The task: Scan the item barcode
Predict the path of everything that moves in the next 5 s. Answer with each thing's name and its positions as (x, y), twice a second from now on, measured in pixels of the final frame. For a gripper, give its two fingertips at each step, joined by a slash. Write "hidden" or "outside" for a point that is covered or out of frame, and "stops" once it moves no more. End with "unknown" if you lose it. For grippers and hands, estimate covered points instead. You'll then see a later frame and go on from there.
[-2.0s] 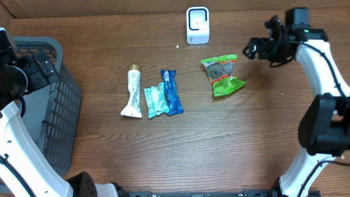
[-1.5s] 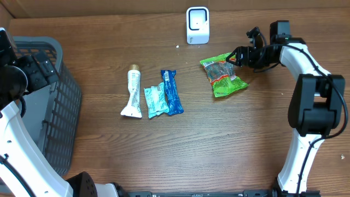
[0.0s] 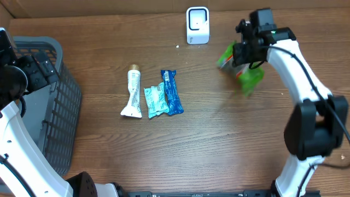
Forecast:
green Haribo candy bag: (241, 68) (221, 90) (211, 100) (244, 80) (246, 88) (247, 87) (248, 87) (246, 87) (233, 95) (228, 99) (228, 99)
robot's right gripper: (239, 56)/(239, 56) (220, 74)/(220, 74) (222, 79)/(222, 79) (251, 63)/(251, 63) (247, 69)/(247, 69) (233, 80)/(233, 80) (261, 73)/(261, 73) (252, 73)/(252, 73) (221, 87)/(226, 85) (209, 74)/(232, 70) (223, 86)/(244, 84)

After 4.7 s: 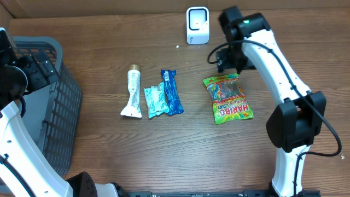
green Haribo candy bag: (228, 99) (229, 99) (229, 99) (225, 77) (220, 56) (210, 36) (196, 29) (193, 35) (198, 41) (202, 57) (233, 66)
robot's right gripper: (224, 71)/(247, 68) (219, 89)/(240, 87) (222, 93)/(237, 93) (229, 95)/(233, 95) (222, 57)/(223, 57) (218, 14)/(219, 14) (195, 30)/(195, 30) (197, 24)/(197, 24) (201, 27)/(201, 27) (202, 47)/(202, 47) (232, 40)/(232, 40)

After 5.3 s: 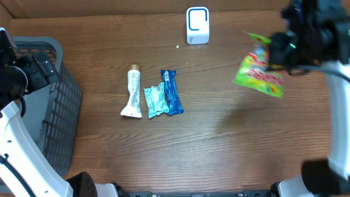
green Haribo candy bag: (262, 67) (278, 79) (285, 92) (289, 88) stops
dark blue snack bar: (172, 92) (172, 92) (172, 92) (172, 92) (172, 92) (172, 92) (174, 93) (184, 93) (201, 92) (205, 92) (206, 92)
robot's right gripper: (272, 56)/(272, 56) (293, 78)/(293, 78) (282, 79)/(300, 92) (228, 61)/(244, 66) (176, 76)/(191, 75) (170, 87)/(184, 87) (170, 92)/(179, 91) (176, 97)/(178, 97) (200, 95)/(211, 93) (201, 80)/(220, 76) (202, 82)/(213, 80)

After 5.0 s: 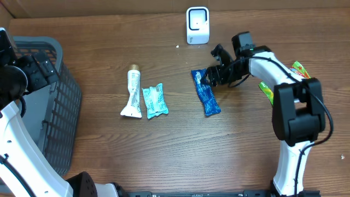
dark blue snack bar: (206, 92) (206, 91) (210, 90) (213, 67) (217, 54) (220, 50) (212, 20) (210, 21) stops
robot's right gripper: (202, 82)/(213, 80) (204, 84)/(206, 84) (208, 79)/(208, 79) (214, 53)/(214, 53) (216, 51)/(216, 51) (217, 10)/(217, 10) outside (215, 3)/(215, 2) (206, 16)/(206, 16) (205, 13)/(205, 13) (207, 15)/(207, 15)

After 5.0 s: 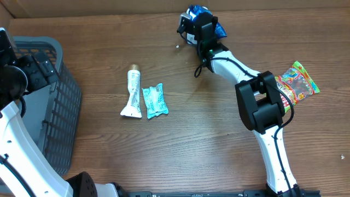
dark blue snack bar: (208, 22) (208, 21) (214, 30) (220, 39) (280, 73) (289, 94) (292, 107) (291, 114) stops
light teal packet: (155, 101) (155, 101) (155, 101) (155, 101) (155, 101) (155, 101) (155, 101) (155, 101) (155, 101) (161, 99) (187, 88)
robot's right gripper: (207, 15)/(207, 15) (208, 13)/(208, 13) (210, 17)/(210, 17) (218, 12)/(218, 12) (310, 58)/(310, 58) (298, 68)/(314, 88) (247, 49)/(267, 60) (166, 83)/(182, 81) (140, 104)/(146, 101) (156, 109)/(160, 108) (185, 94)/(194, 95)

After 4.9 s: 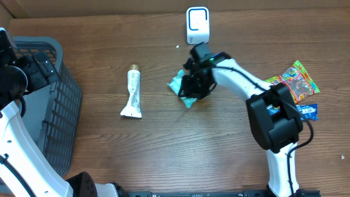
light teal packet: (184, 89) (199, 84) (197, 82) (199, 83) (199, 83) (198, 83) (193, 86) (196, 78) (203, 57) (211, 48) (203, 49)
robot's right gripper: (181, 96)/(188, 96) (185, 89)/(197, 90) (191, 100)/(206, 98) (201, 78)/(218, 76) (206, 70)/(221, 64) (198, 78)/(210, 74) (198, 82)/(202, 82) (198, 85)/(199, 85) (214, 51)/(214, 51) (222, 41)/(222, 41) (215, 41)/(215, 41)

